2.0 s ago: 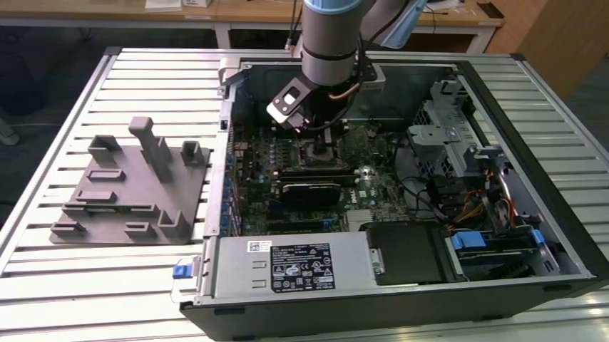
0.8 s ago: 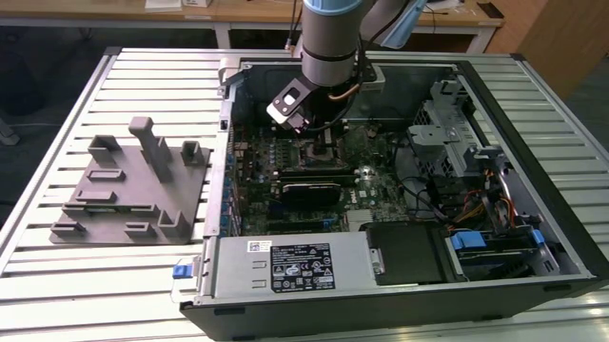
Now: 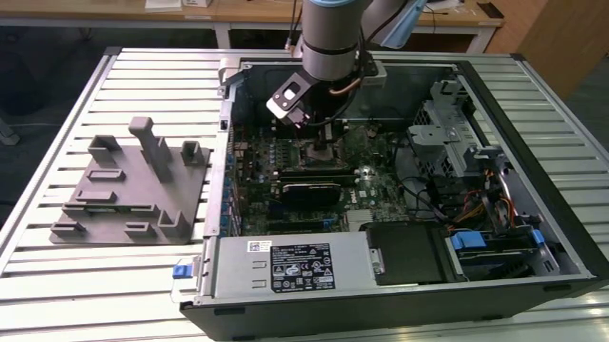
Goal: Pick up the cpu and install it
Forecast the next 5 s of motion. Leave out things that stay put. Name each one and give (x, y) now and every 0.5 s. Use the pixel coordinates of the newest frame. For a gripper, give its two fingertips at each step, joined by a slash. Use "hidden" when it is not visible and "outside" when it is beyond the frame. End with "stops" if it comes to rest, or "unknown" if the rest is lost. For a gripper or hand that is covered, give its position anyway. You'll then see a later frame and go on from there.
gripper: (319, 152)/(319, 152) (319, 150)/(319, 149) (320, 146)/(320, 146) (320, 142)/(320, 142) (320, 142)/(320, 142) (321, 142)/(321, 142) (321, 142)/(321, 142) (321, 142)/(321, 142) (321, 139)/(321, 139) stops

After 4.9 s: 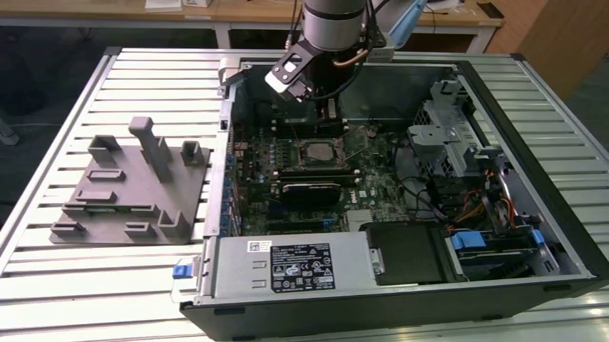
gripper: (322, 136)/(322, 136) (323, 136)/(322, 136) (325, 136)/(325, 136) (328, 136)/(328, 136) (332, 136)/(332, 136) (334, 136)/(334, 136) (337, 136)/(337, 136) (340, 136)/(340, 136) (342, 136)/(342, 136) (345, 136)/(345, 136) (349, 136)/(349, 136)

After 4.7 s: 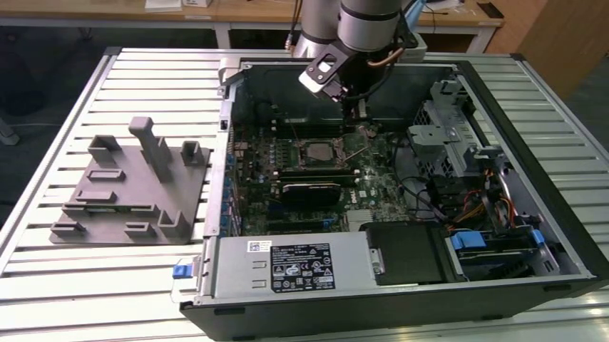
gripper: (346, 136)/(346, 136) (351, 136)/(350, 136) (356, 136)/(356, 136) (363, 136)/(363, 136) (370, 136)/(370, 135) (375, 136)/(375, 135) (375, 138)/(375, 138) (374, 141)/(374, 141) stops

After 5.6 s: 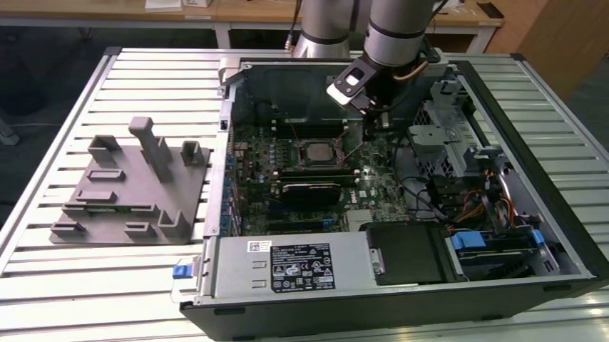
metal CPU socket load plate: (350, 141) (345, 140) (339, 140) (332, 144) (323, 151) stops
gripper: (364, 144)/(364, 143) (357, 144)/(357, 143) (350, 144)/(350, 144) (343, 144)/(343, 144) (335, 144)/(335, 144) (328, 144)/(328, 144) (323, 144)/(323, 144) stops

